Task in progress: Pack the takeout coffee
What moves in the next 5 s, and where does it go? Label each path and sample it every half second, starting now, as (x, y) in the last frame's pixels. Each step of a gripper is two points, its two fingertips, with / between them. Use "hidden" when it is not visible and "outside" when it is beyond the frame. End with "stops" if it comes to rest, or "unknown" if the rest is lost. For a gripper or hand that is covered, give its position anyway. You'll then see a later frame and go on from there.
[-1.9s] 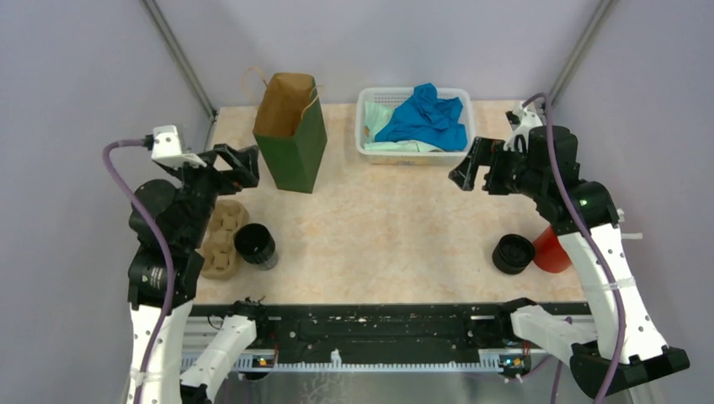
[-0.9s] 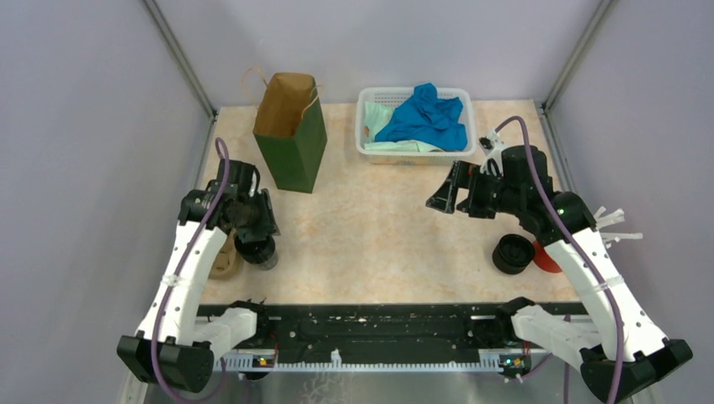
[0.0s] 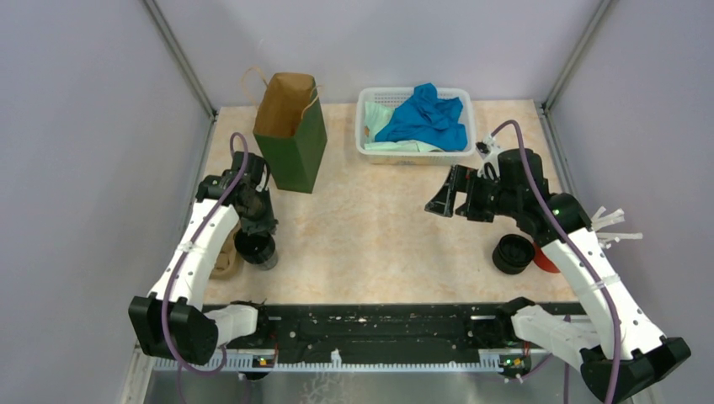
dark translucent cup: (255, 244) (254, 244) (252, 242) (243, 225) (244, 202) (315, 212) (364, 216) (369, 213) stops
robot's left gripper: (267, 234)/(273, 232) (267, 233)/(268, 233) (263, 230)/(263, 230) (255, 223)/(255, 223) (252, 190)/(252, 190) (360, 201)/(360, 201) (380, 216)/(380, 216) (385, 214)/(385, 214) (381, 208)/(394, 215) (379, 192)/(403, 203) (378, 188)/(402, 198)
robot's right gripper: (427, 206)/(455, 210) (426, 206)/(454, 210) (425, 206)/(453, 210) (424, 206)/(451, 210) (424, 207)/(452, 210) (445, 203)/(480, 206) (465, 220)/(500, 227) (471, 228)/(504, 236) (485, 235)/(511, 243) (491, 241)/(511, 249) (496, 239)/(511, 245)

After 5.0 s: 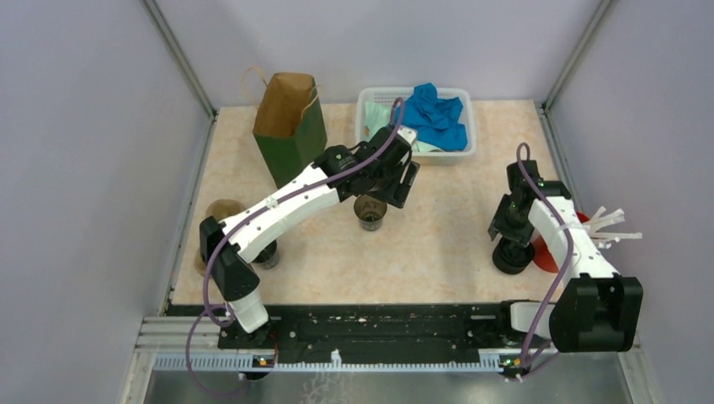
black cup lid: (514, 251) (514, 251) (514, 251) (504, 243) (446, 198) (396, 157) (397, 152) (395, 154) (393, 157) (385, 163) (374, 173)
robot's left gripper: (378, 187)/(402, 198) (374, 183)/(399, 193) (374, 183)/(399, 193) (374, 176)/(402, 186) (370, 173)/(397, 172) (370, 161)/(384, 154) (384, 156)/(393, 145) (388, 158)/(395, 147) (387, 162)/(396, 151) (377, 164)/(391, 154) (359, 174)/(382, 174)
robot's right gripper: (495, 239)/(510, 246) (499, 241)/(508, 245) (501, 241)/(505, 243) (505, 238)/(507, 239) (439, 179)/(439, 179) (404, 142)/(404, 143) (408, 137)/(407, 138) (404, 138)/(403, 139) (399, 142)/(399, 143) (400, 147)/(395, 161) (421, 187)/(439, 198)

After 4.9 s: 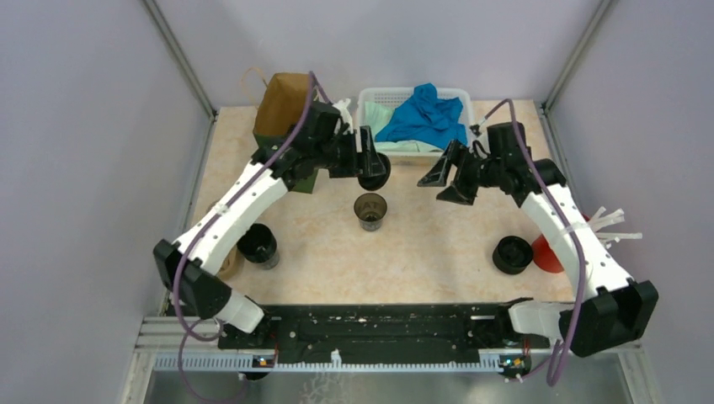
black cup lid: (374, 171) (372, 184) (371, 197) (370, 205) stops
robot's left gripper: (361, 172)/(384, 170) (364, 195)/(387, 203) (358, 195)/(381, 205) (359, 196)/(381, 206) (360, 198)/(382, 208) (359, 200)/(381, 211) (359, 200)/(382, 211) (355, 194)/(383, 203) (346, 210)/(358, 206) stops
robot's right gripper: (420, 183)/(436, 195) (427, 192)/(447, 198) (426, 193)/(446, 199) (426, 195)/(446, 202) (427, 195)/(446, 202) (427, 195)/(447, 202) (427, 196)/(447, 203) (408, 200)/(424, 208) (382, 202)/(391, 209) stops

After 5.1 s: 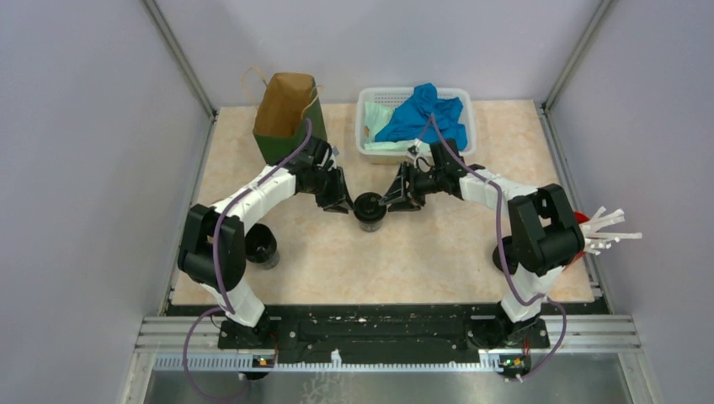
robot's right gripper: (380, 204)/(387, 209) (381, 208)/(386, 213) (382, 204)/(390, 213) (385, 202)/(390, 209) (385, 206)/(386, 208) (386, 210)/(388, 211) (387, 211)/(391, 214) (386, 205)/(392, 211) (390, 207)/(396, 213) (388, 204)/(401, 216) (378, 221)/(391, 231)

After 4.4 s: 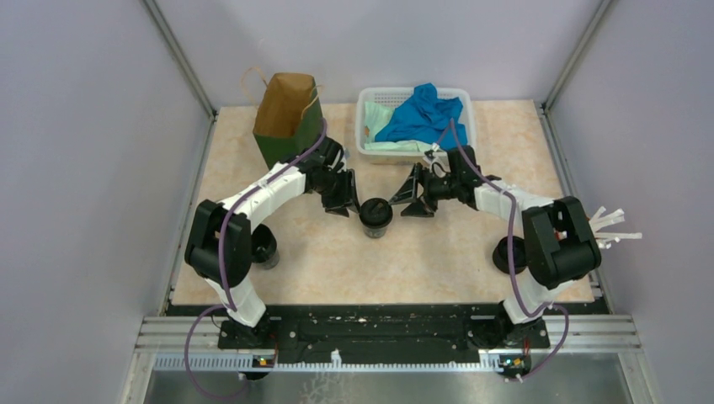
robot's left gripper: (350, 215)/(361, 212) (350, 216)/(361, 214) (351, 219)/(362, 217) (354, 220)/(363, 218) (351, 219)/(364, 216) (348, 221)/(365, 218) (350, 210)/(373, 205) (358, 206)/(376, 196) (360, 212)/(374, 201) stops
robot's right gripper: (390, 202)/(401, 213) (378, 217)/(392, 228) (381, 225)/(389, 234) (383, 222)/(392, 235) (384, 220)/(391, 230) stops

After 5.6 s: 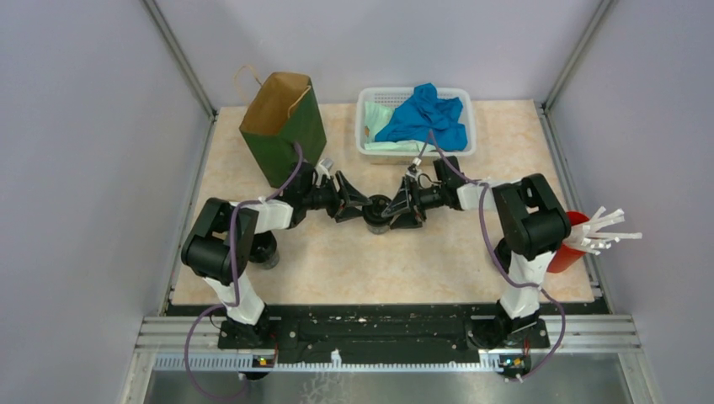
robot's left gripper: (364, 212)/(371, 202) (364, 213)/(371, 204) (362, 210)/(371, 202) (363, 212)/(373, 205) (360, 212)/(372, 205) (357, 216)/(373, 206) (354, 214)/(373, 202) (362, 229)/(380, 220) (362, 237)/(378, 229) (361, 216)/(381, 207) (356, 220)/(373, 212)
robot's right gripper: (383, 217)/(391, 227) (386, 217)/(391, 228) (382, 207)/(392, 222) (385, 216)/(390, 227) (380, 216)/(391, 229) (381, 214)/(395, 228) (386, 212)/(397, 223) (387, 215)/(394, 223) (388, 222)/(393, 230) (384, 203)/(394, 214) (382, 203)/(390, 212)

